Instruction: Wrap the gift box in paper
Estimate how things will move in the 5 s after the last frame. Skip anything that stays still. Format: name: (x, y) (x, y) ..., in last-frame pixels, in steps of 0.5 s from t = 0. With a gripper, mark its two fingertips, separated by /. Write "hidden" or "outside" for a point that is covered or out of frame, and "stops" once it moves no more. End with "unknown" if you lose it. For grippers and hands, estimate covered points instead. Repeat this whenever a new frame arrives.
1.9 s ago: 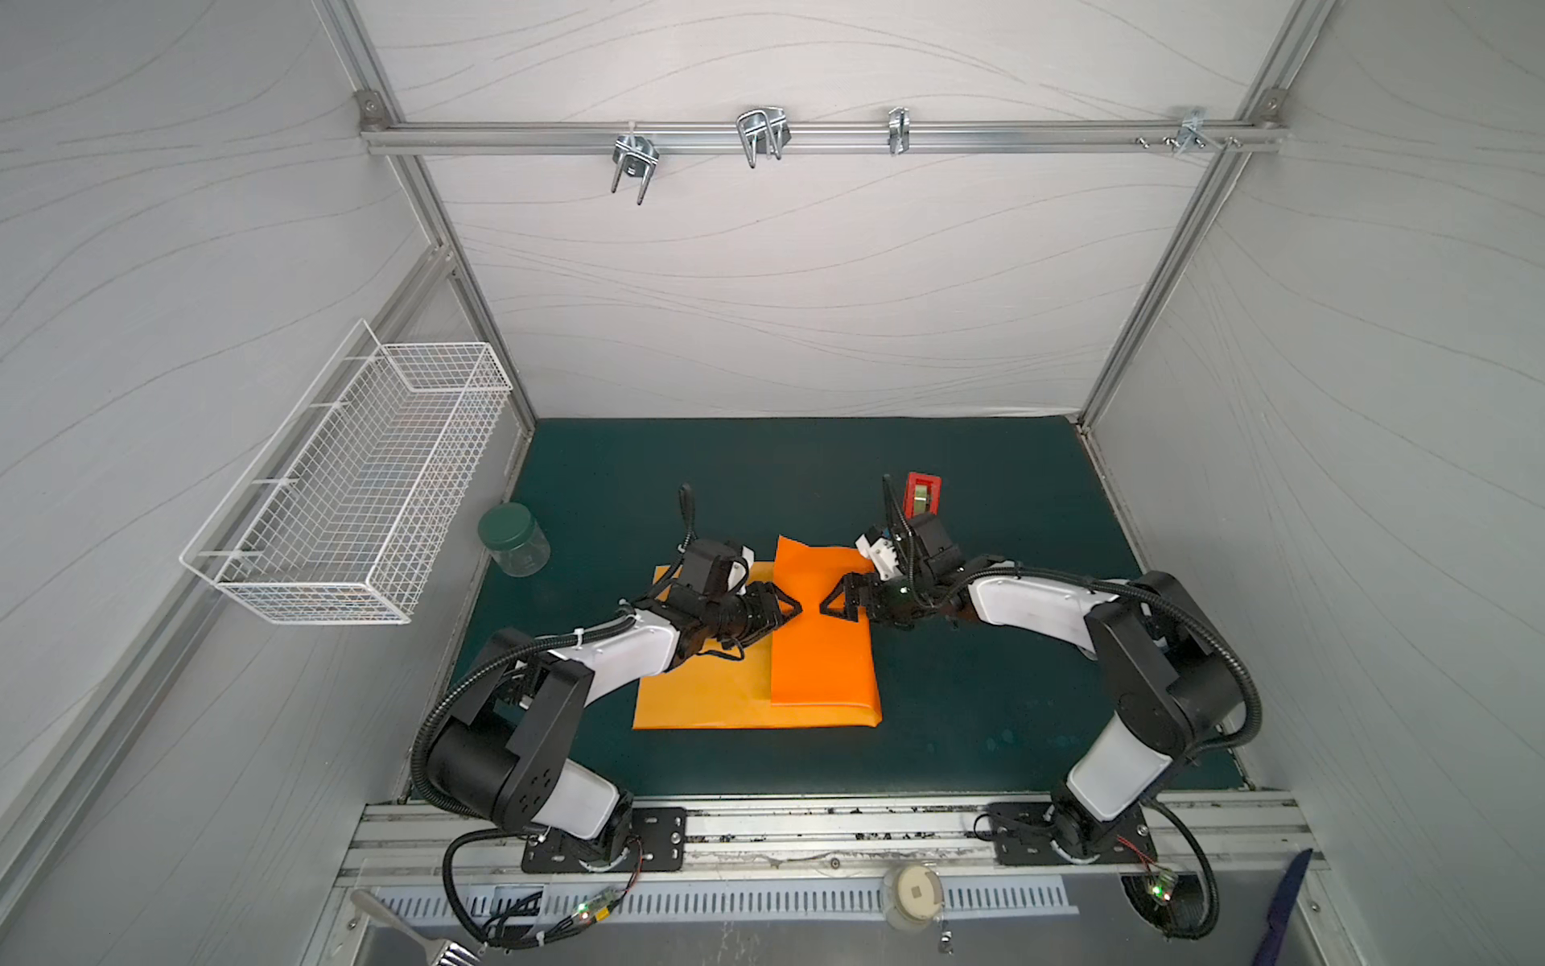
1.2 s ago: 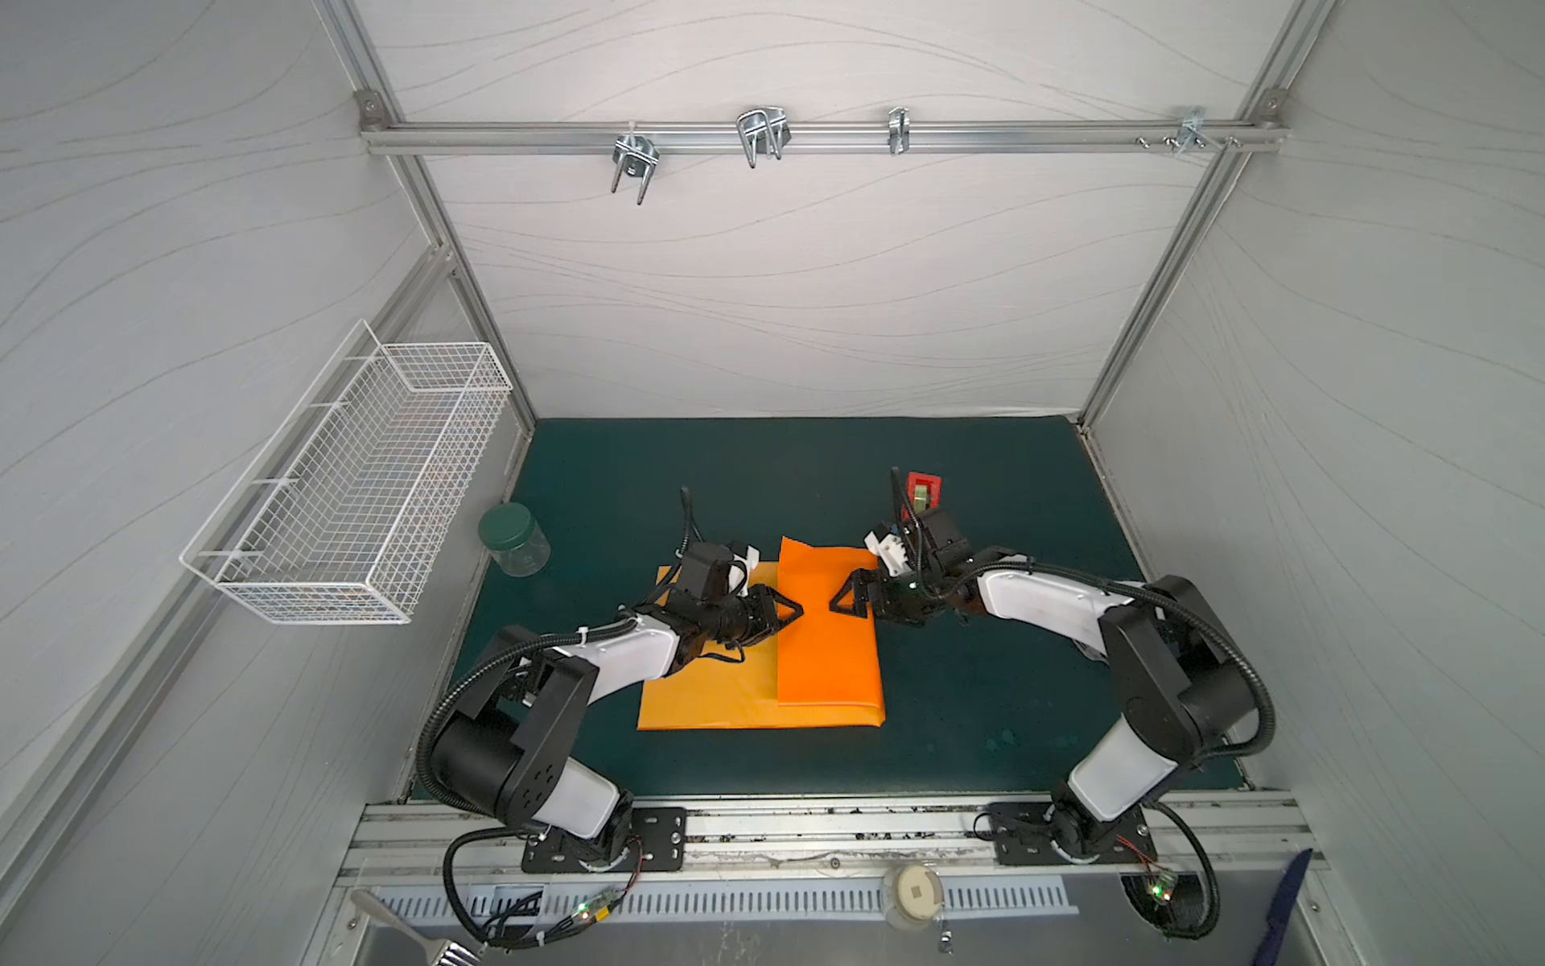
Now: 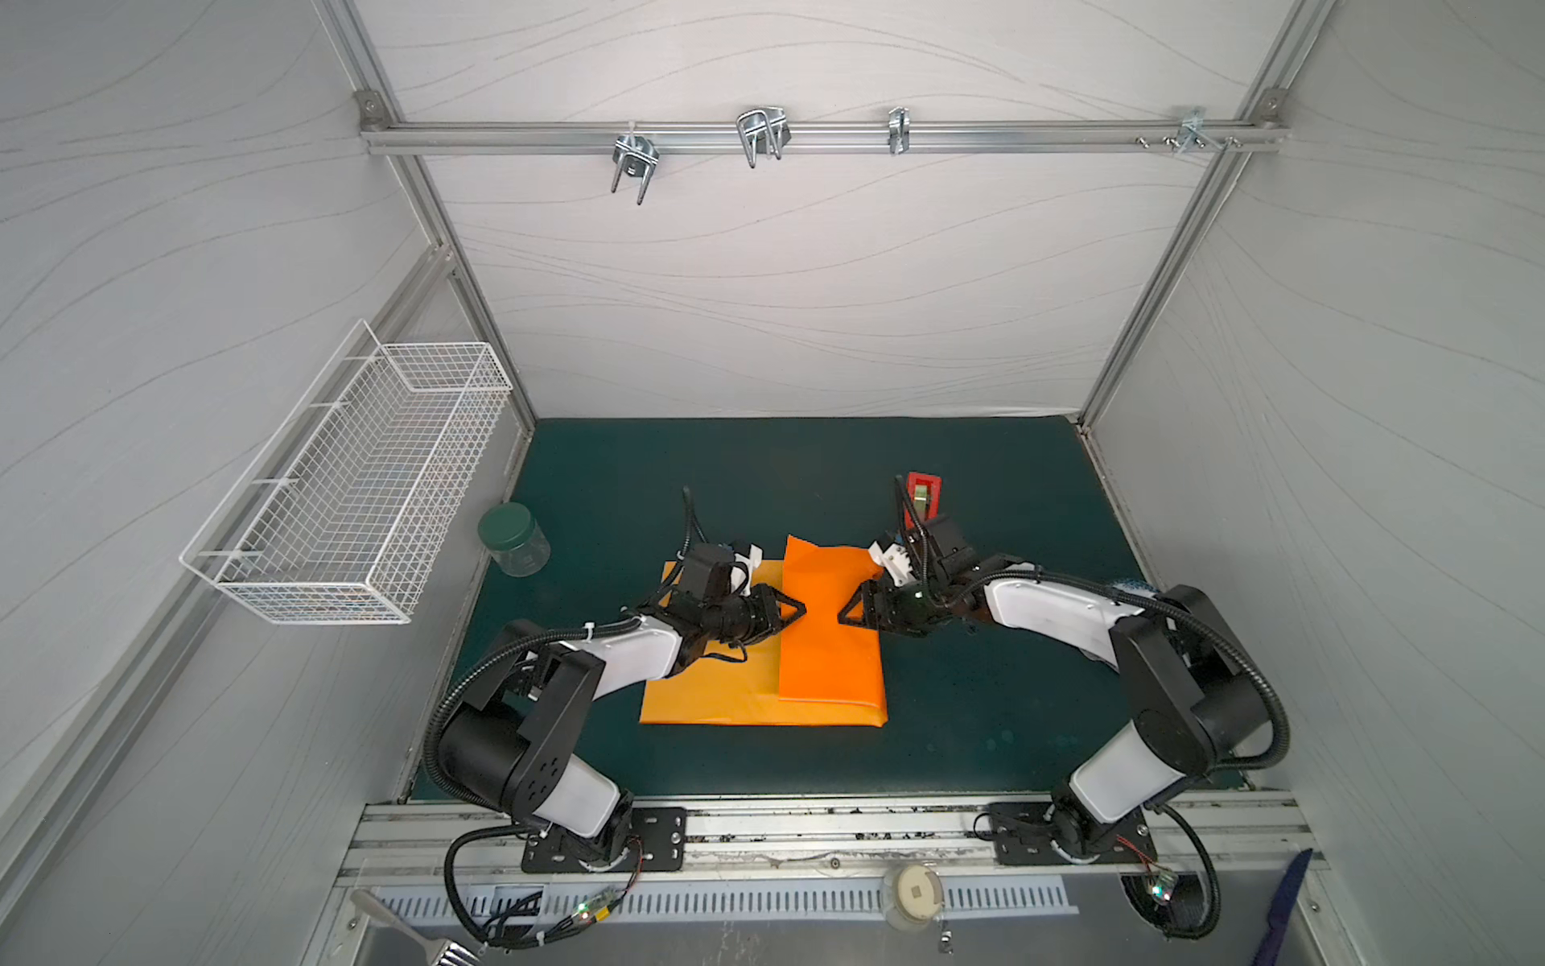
robot's left gripper: (790, 618)/(801, 612) (785, 618)/(802, 609) (771, 628)/(797, 615) (786, 626)/(803, 618) (797, 621)/(809, 616) (800, 620)/(809, 615) (800, 619)/(809, 615) (800, 619)/(809, 615) (796, 620)/(811, 613) (743, 606)/(777, 589) (649, 638)/(683, 610)

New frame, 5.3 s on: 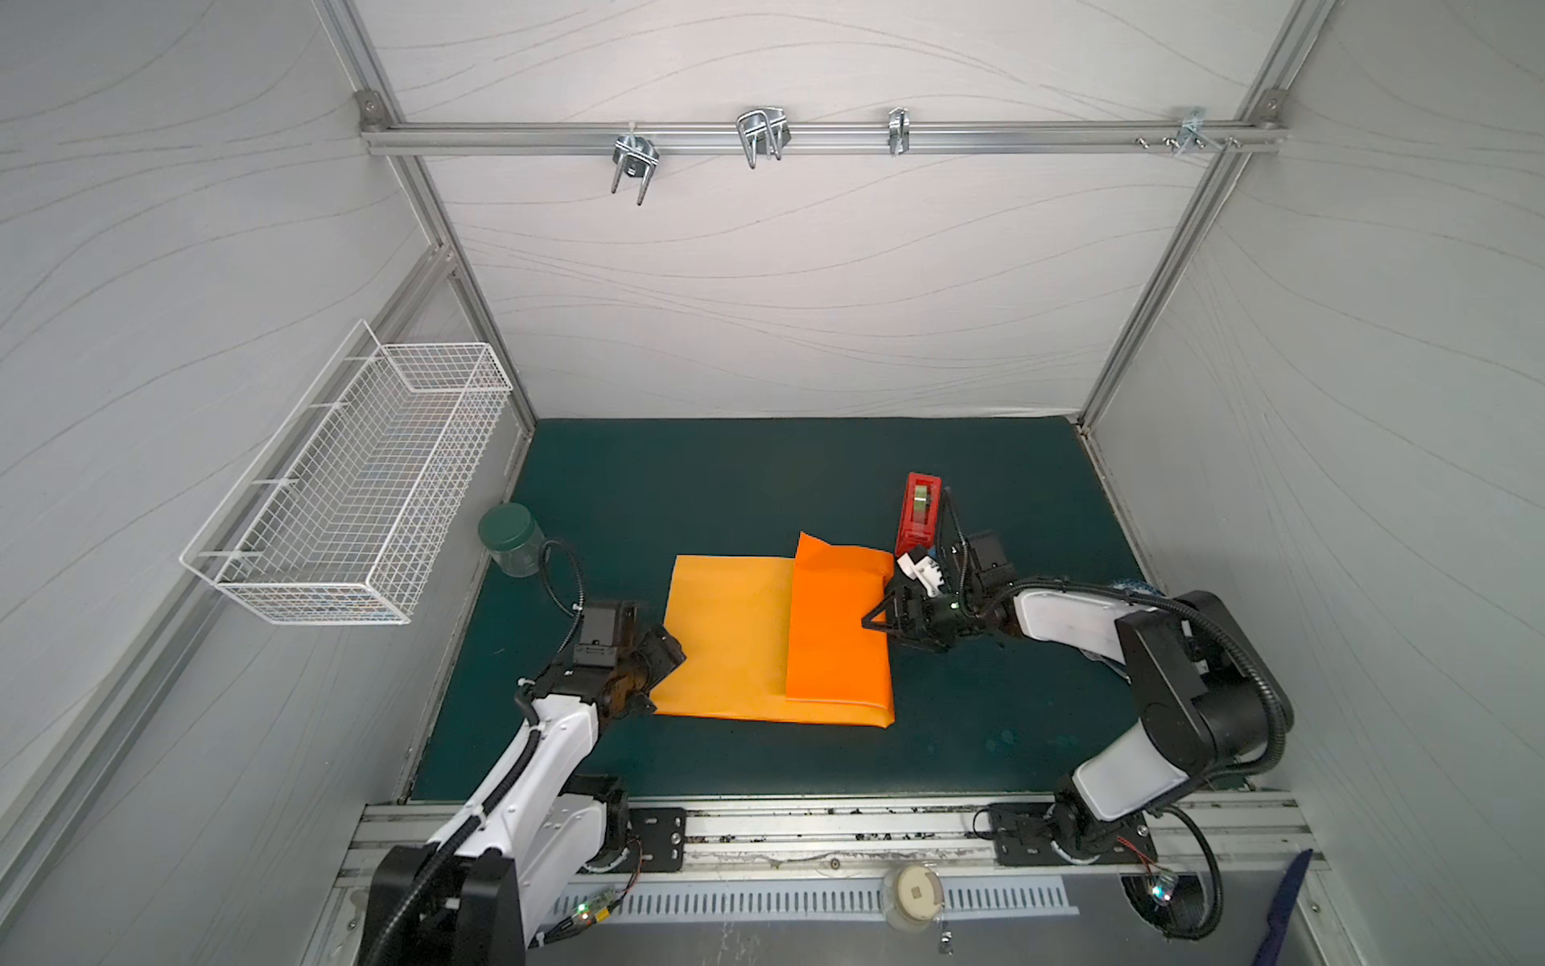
robot's left gripper: (639, 674)/(674, 643) (651, 695)/(679, 668) (672, 687)/(696, 663) (681, 656)/(702, 632) (676, 638)/(697, 611) (674, 628)/(695, 605) (676, 619)/(698, 596) (680, 621)/(702, 598) (687, 635)/(705, 615) (687, 643)/(704, 615) (680, 618)/(698, 591)

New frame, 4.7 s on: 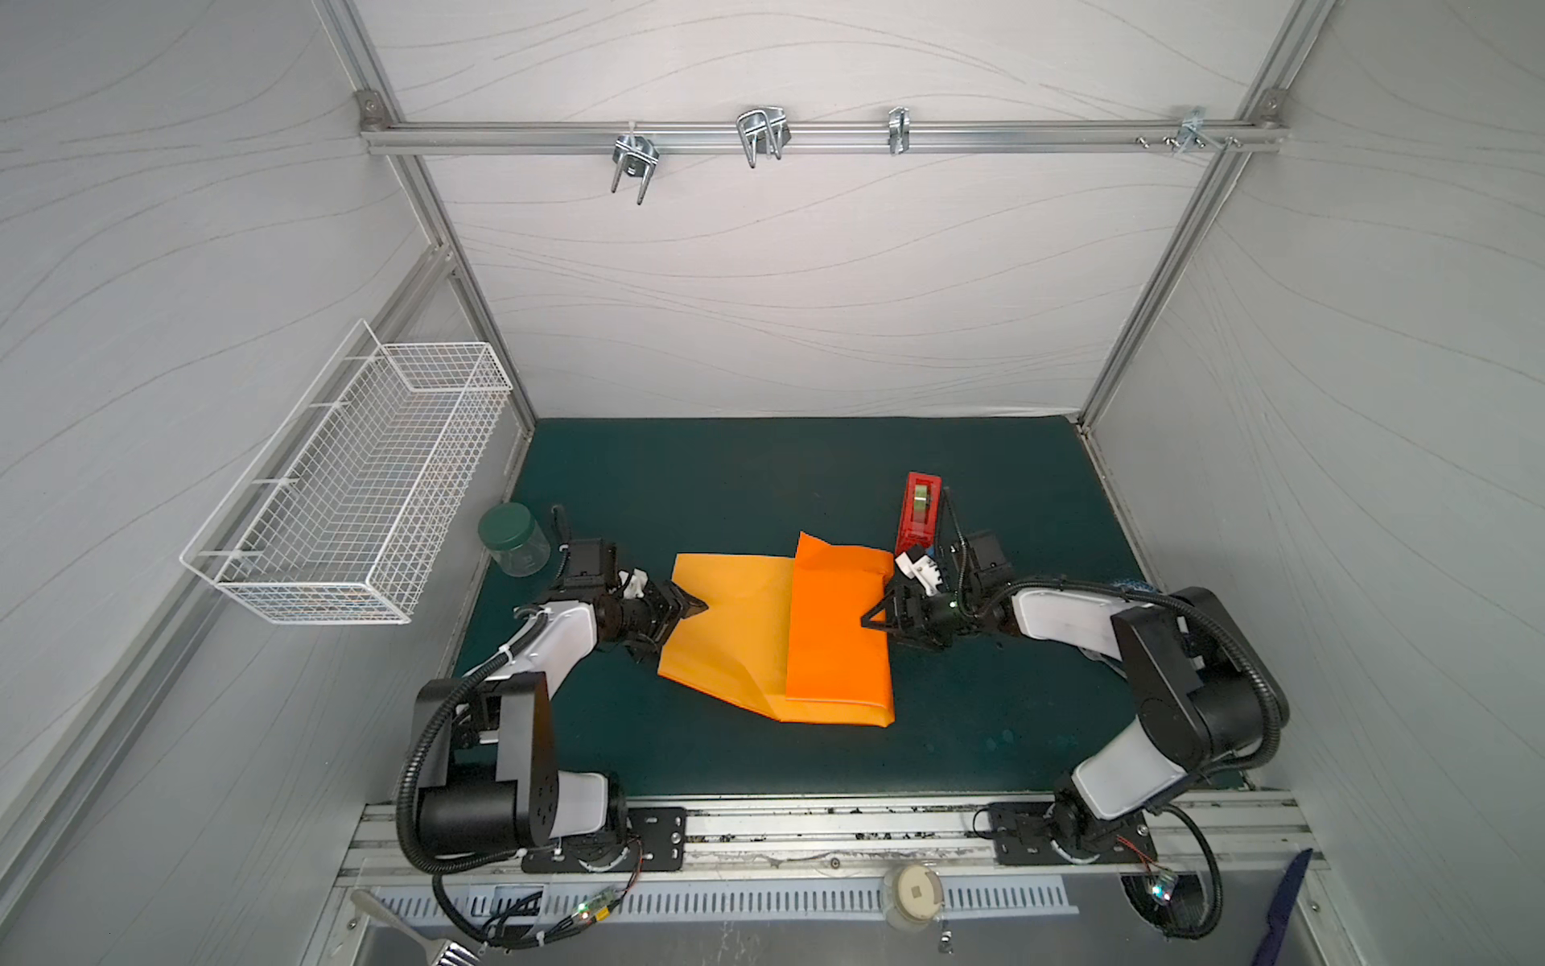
orange wrapping paper: (782, 630) (781, 630) (780, 630) (789, 626) (809, 629) (827, 628) stops
robot's left gripper: (685, 634)/(703, 605) (677, 616)/(690, 598) (680, 603)/(681, 602) (696, 582)/(696, 581) (754, 574)/(754, 574) (817, 582)/(817, 582) (852, 583)/(852, 582) (861, 584)/(862, 584) stops

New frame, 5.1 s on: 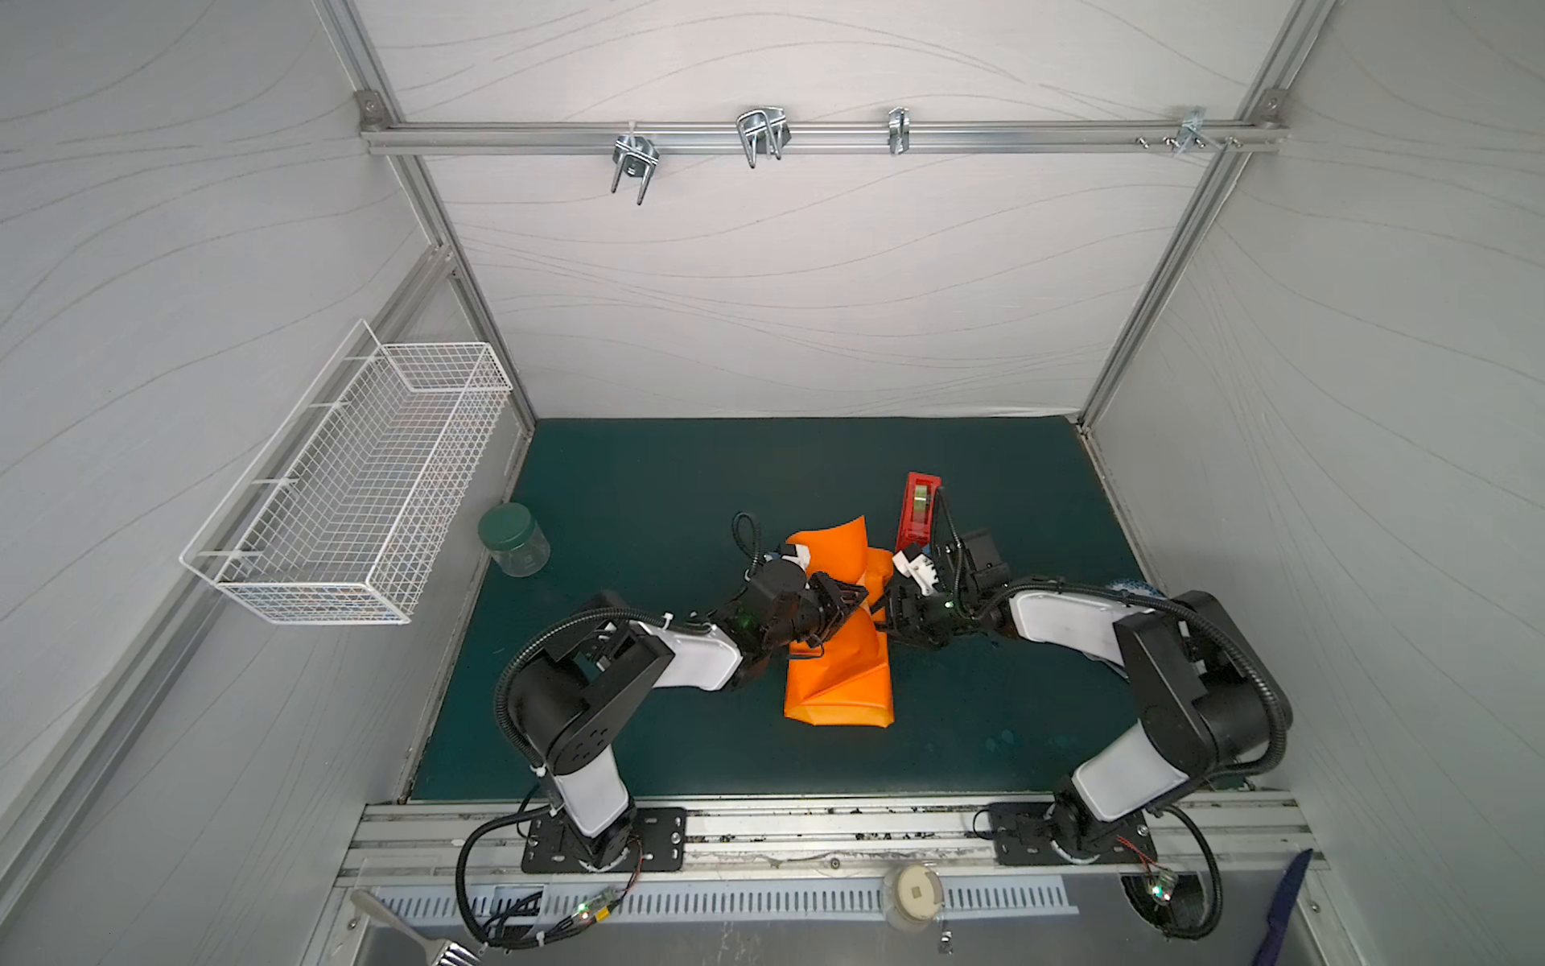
robot's left gripper: (862, 597)/(866, 592) (862, 599)/(868, 592) (861, 600)/(868, 592) (860, 603)/(869, 591) (861, 602)/(871, 590) (819, 605)/(840, 593) (780, 616)/(809, 606) stops
robot's right gripper: (856, 624)/(881, 634) (858, 622)/(884, 633) (885, 607)/(911, 622) (877, 629)/(904, 641) (867, 629)/(892, 641) (867, 630)/(887, 640) (867, 630)/(887, 640) (869, 627)/(892, 639) (869, 604)/(891, 617) stops

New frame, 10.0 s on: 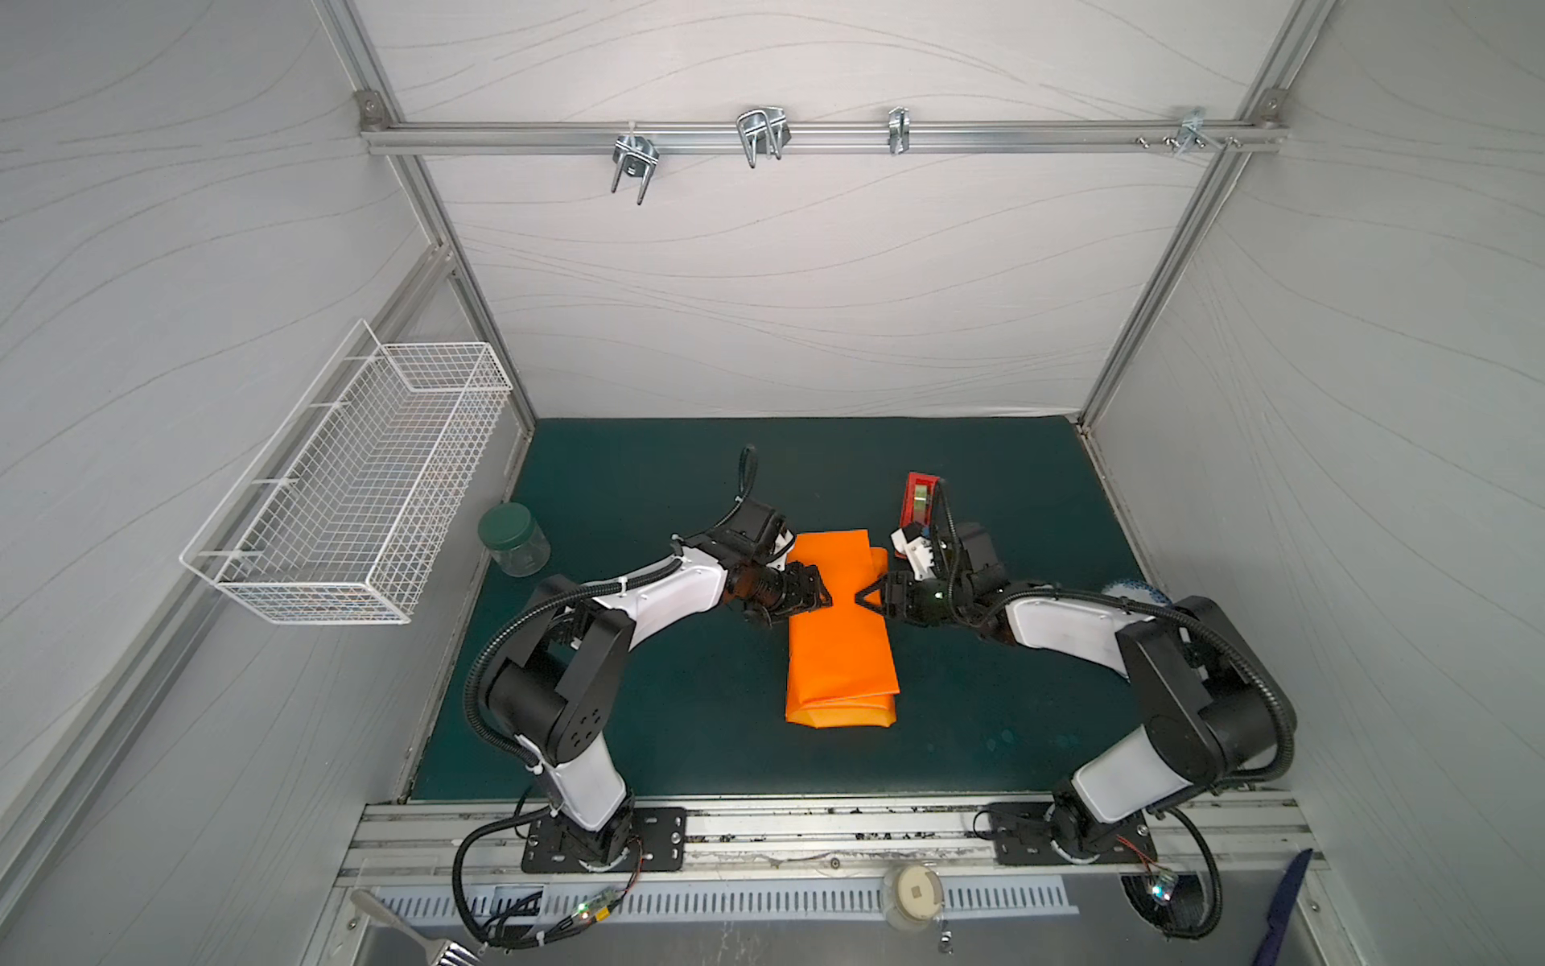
robot's right gripper: (855, 602)/(873, 606) (858, 605)/(871, 609) (860, 604)/(872, 609) (860, 601)/(874, 607) (887, 577)/(912, 589) (923, 535)/(950, 551) (914, 514)/(932, 526) (910, 518)/(921, 527) (912, 517)/(915, 521) stops

